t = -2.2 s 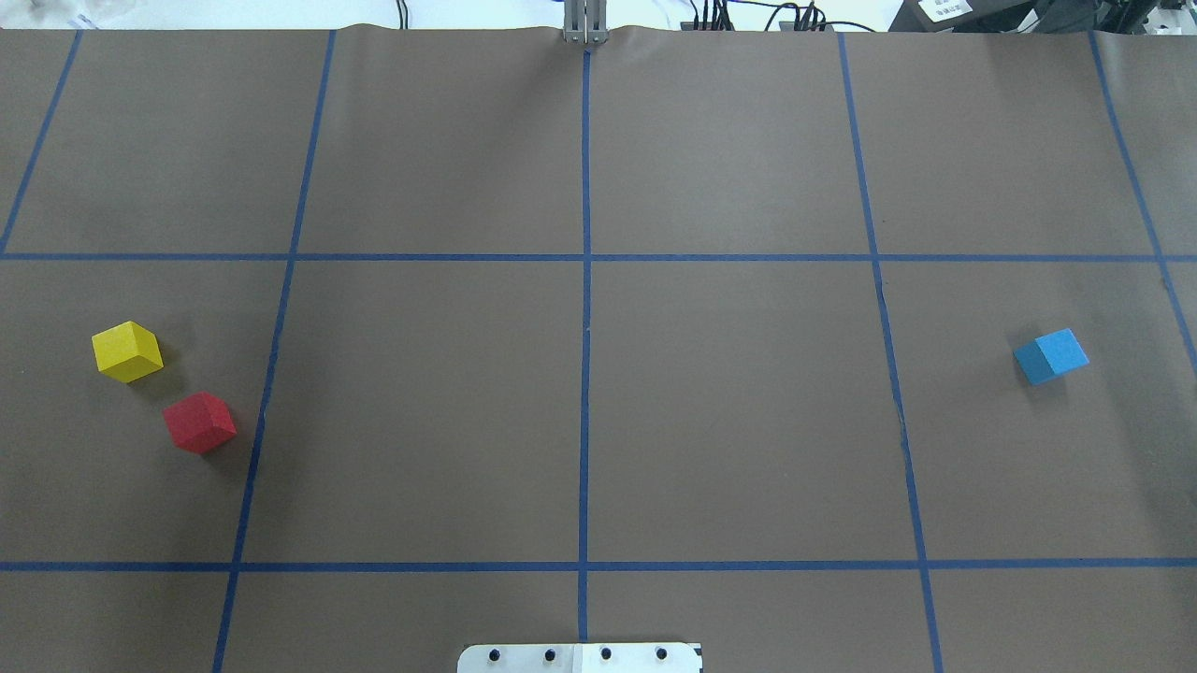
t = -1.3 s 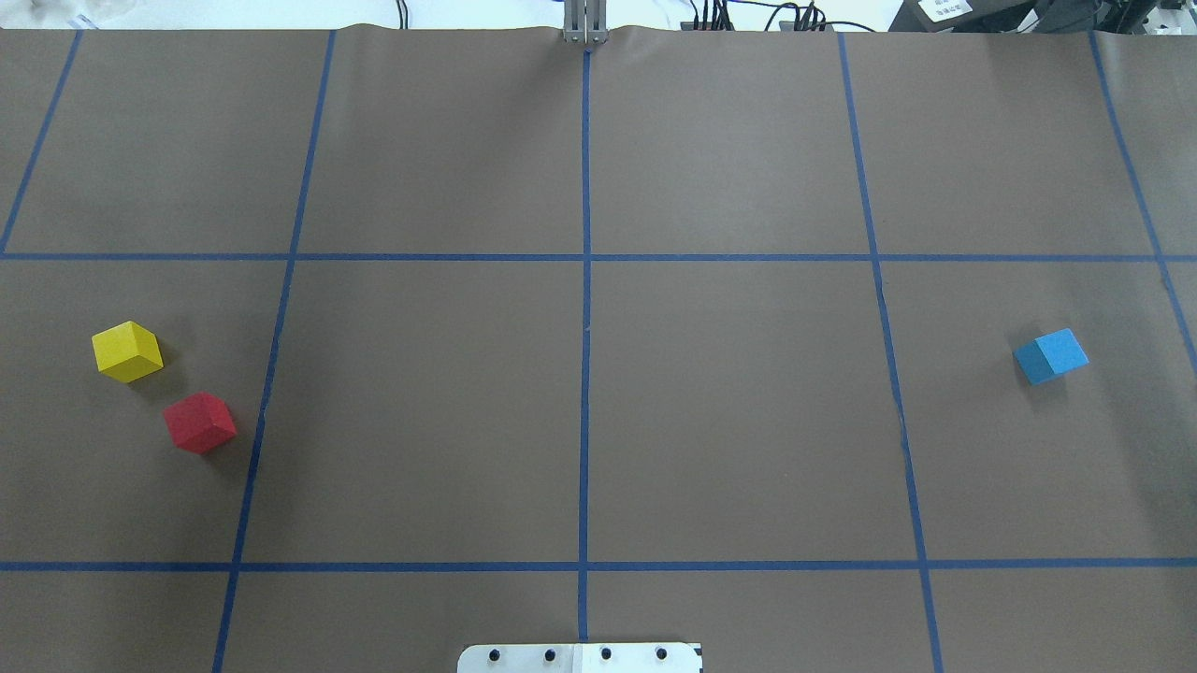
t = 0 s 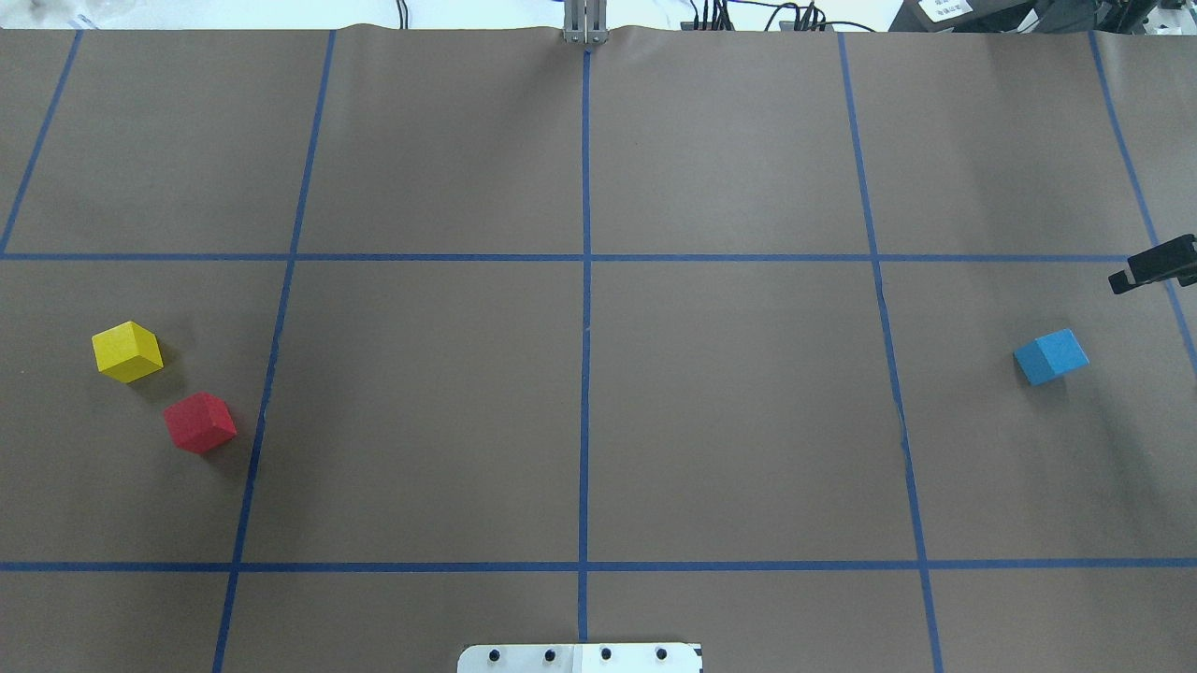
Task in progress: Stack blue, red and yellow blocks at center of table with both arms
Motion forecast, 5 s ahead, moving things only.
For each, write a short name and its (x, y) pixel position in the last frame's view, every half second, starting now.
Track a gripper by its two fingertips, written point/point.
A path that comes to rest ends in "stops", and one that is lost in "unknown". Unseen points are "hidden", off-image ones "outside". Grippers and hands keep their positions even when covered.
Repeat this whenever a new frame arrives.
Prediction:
blue block: (1051, 357) (1050, 357) (1050, 357) (1050, 357) (1050, 354) (1007, 316) (876, 264) (672, 253) (603, 293) (589, 317) (583, 326)
robot's right gripper: (1092, 304)/(1153, 296) (1053, 350)/(1112, 337) (1034, 367)/(1091, 351) (1030, 368)/(1087, 352) (1020, 355)/(1061, 343) (1010, 323)/(1043, 314) (852, 248)/(890, 241) (650, 247)/(692, 245) (577, 296)/(616, 298) (573, 309)/(611, 312) (565, 317)/(607, 320)

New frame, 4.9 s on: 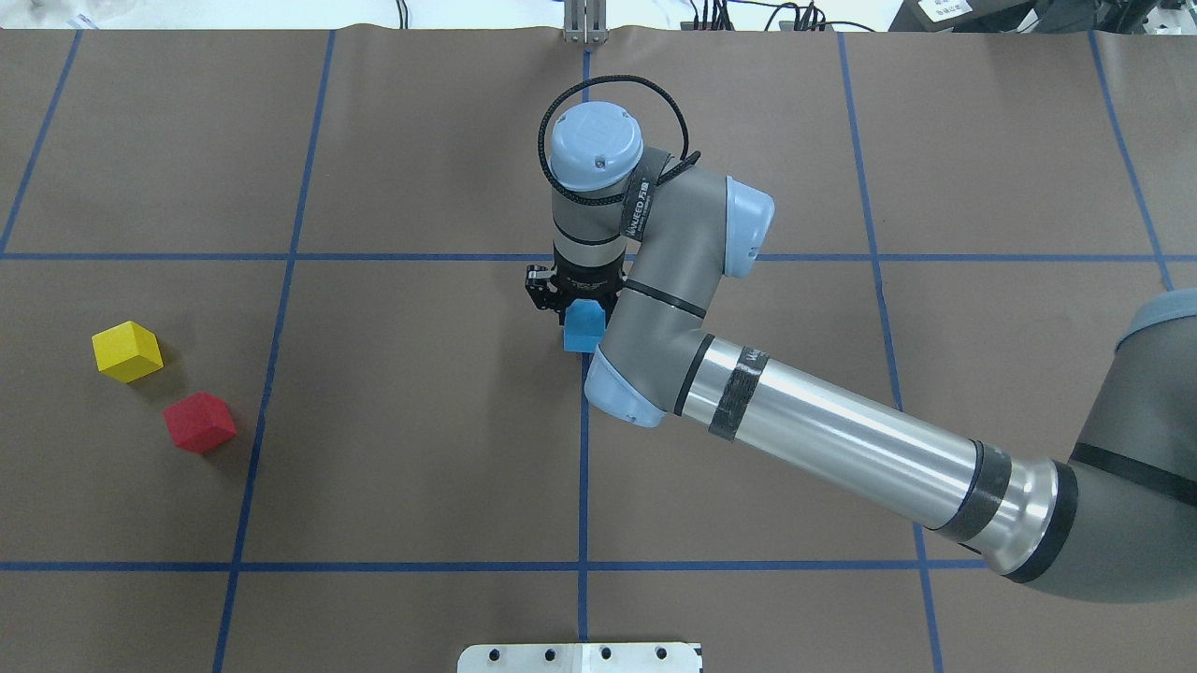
red block: (200, 423) (200, 423) (200, 423) (200, 423) (200, 423) (200, 423) (202, 424) (202, 427) (233, 419) (348, 383) (521, 335)
robot's left gripper: outside outside outside (8, 312)/(95, 291) (111, 392)/(190, 364) (151, 406)/(227, 380) (160, 417)/(234, 393) (179, 416)/(227, 400) (183, 417)/(230, 407) (350, 357)/(396, 356) (528, 310)/(571, 317)
robot's right gripper: (568, 317)/(607, 319) (547, 306)/(615, 311) (601, 255)/(673, 261) (745, 224)/(818, 219) (820, 208)/(892, 198) (828, 209)/(899, 198) (828, 208)/(900, 197) (829, 208)/(900, 197) (833, 203)/(905, 192) (886, 188)/(958, 177) (978, 187)/(1049, 177)

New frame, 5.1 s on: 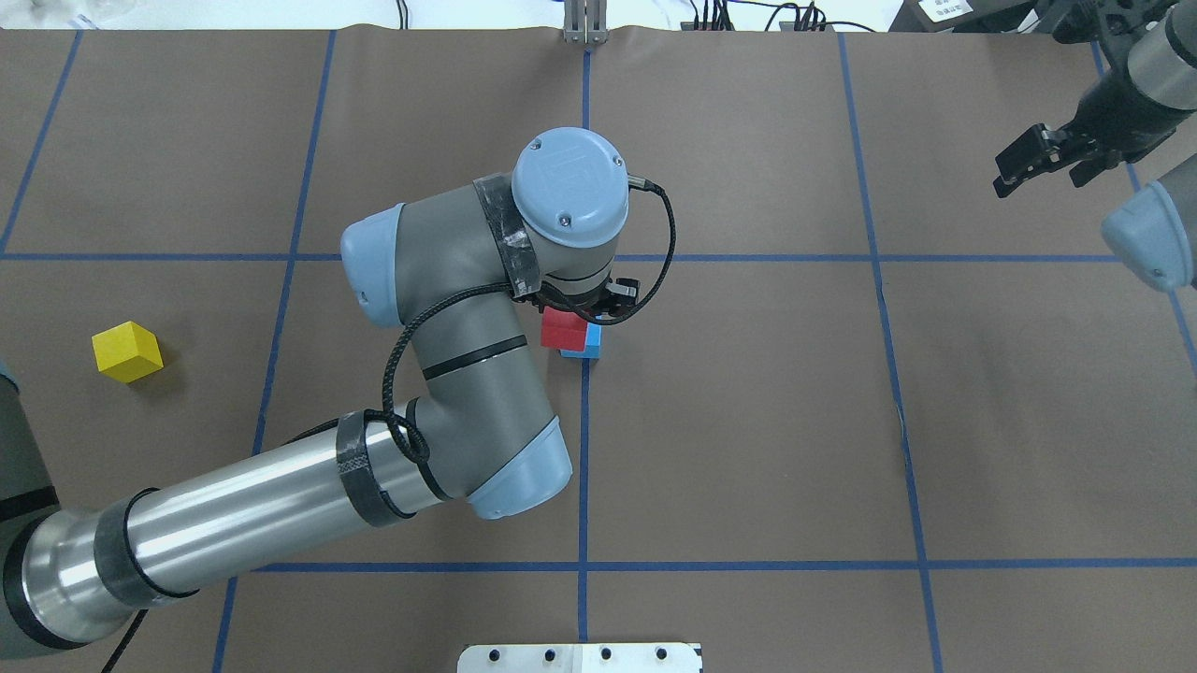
robot's left gripper: (546, 304)/(588, 311) (565, 298)/(606, 304) (569, 298)/(610, 303) (568, 298)/(609, 302) (567, 306)/(607, 310) (563, 301)/(603, 304) (559, 297)/(600, 300) (556, 301)/(596, 304) (550, 302)/(610, 304) (540, 283)/(614, 283) (351, 237)/(433, 241)
robot's right gripper: (998, 190)/(1070, 180) (1023, 192)/(1094, 182) stops

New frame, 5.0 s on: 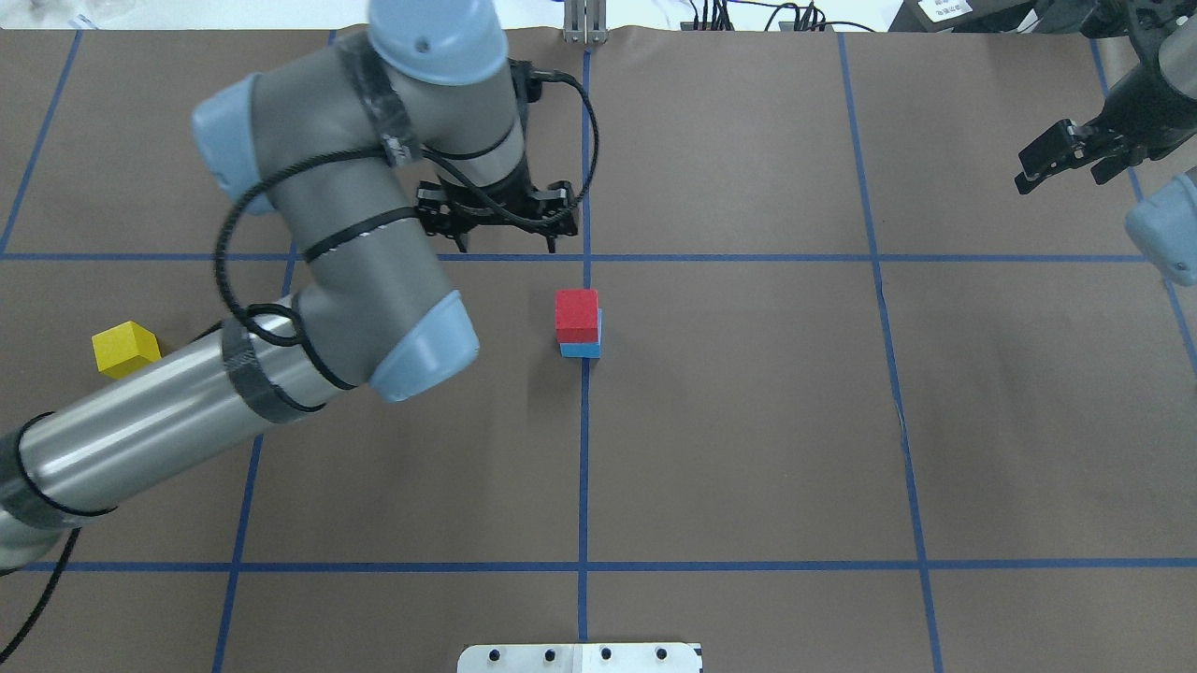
yellow block: (127, 351) (127, 351) (127, 351) (127, 351) (127, 351) (127, 351) (127, 351) (132, 351) (224, 317) (444, 292) (560, 293)
robot's left gripper: (357, 237)/(439, 241) (98, 258)/(184, 255) (49, 293)/(127, 274) (52, 302)/(128, 279) (77, 329)/(152, 310) (78, 346)/(152, 327) (92, 356)/(163, 339) (113, 357)/(156, 348) (194, 304)/(242, 301) (428, 286)/(474, 287) (546, 287)/(591, 289)

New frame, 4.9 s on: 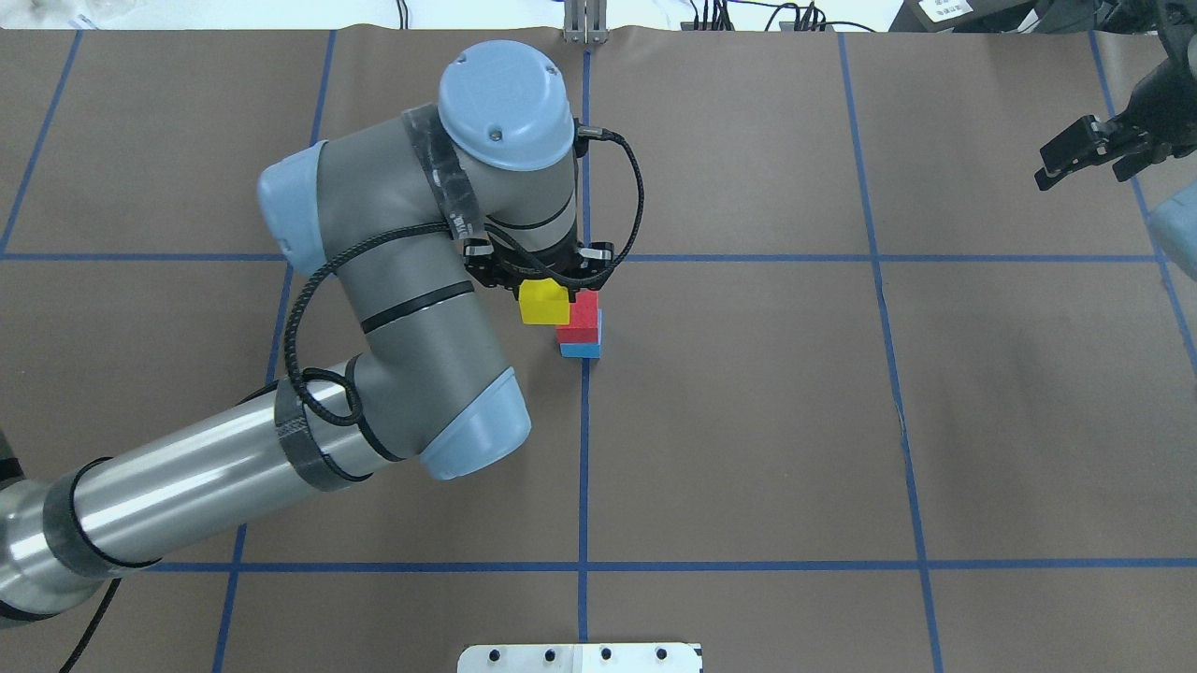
yellow block: (544, 297) (587, 286) (585, 289) (580, 301) stops
robot's left gripper: (524, 290)/(570, 292) (567, 283)/(611, 283) (563, 286)/(607, 286) (559, 301)/(602, 301) (560, 308)/(603, 308) (560, 306)/(605, 307) (546, 302)/(621, 302) (523, 265)/(608, 265) (238, 248)/(329, 268) outside outside
robot's right gripper: (1041, 184)/(1114, 175) (1043, 186)/(1116, 178) (1043, 186)/(1116, 178) (1042, 186)/(1115, 177) (1042, 186)/(1115, 178) (1042, 186)/(1115, 178) (1042, 186)/(1115, 178) (1063, 180)/(1137, 171) (1146, 182)/outside outside outside

